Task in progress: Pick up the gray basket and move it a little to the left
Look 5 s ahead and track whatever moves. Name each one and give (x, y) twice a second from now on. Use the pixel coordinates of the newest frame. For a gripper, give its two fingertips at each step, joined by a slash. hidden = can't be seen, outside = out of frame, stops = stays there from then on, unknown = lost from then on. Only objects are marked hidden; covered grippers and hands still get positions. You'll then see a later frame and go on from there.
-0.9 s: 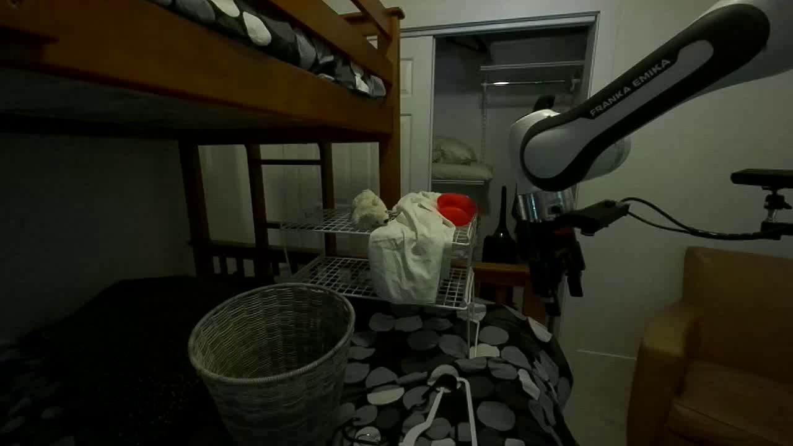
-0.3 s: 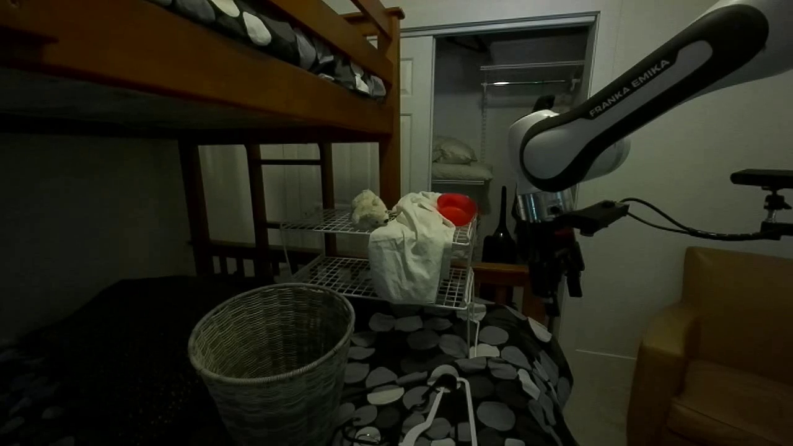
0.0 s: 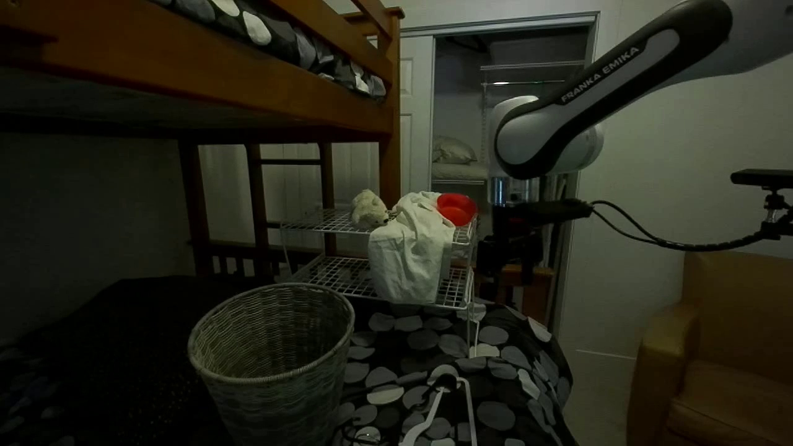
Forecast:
gray wicker basket: (273, 367) (273, 367) (273, 367) (273, 367) (275, 367) (278, 366) (276, 348) (307, 350) (351, 360) (323, 384) (295, 403)
gripper: (527, 285)/(496, 295) (438, 279)/(400, 279) (403, 292)/(365, 295) (382, 302)/(345, 308) (365, 319)/(346, 324) (356, 319)/(351, 321) (350, 293)/(346, 293) (351, 252)/(349, 250) (399, 282)/(398, 279) (380, 367)/(377, 368) (336, 359)/(333, 359)

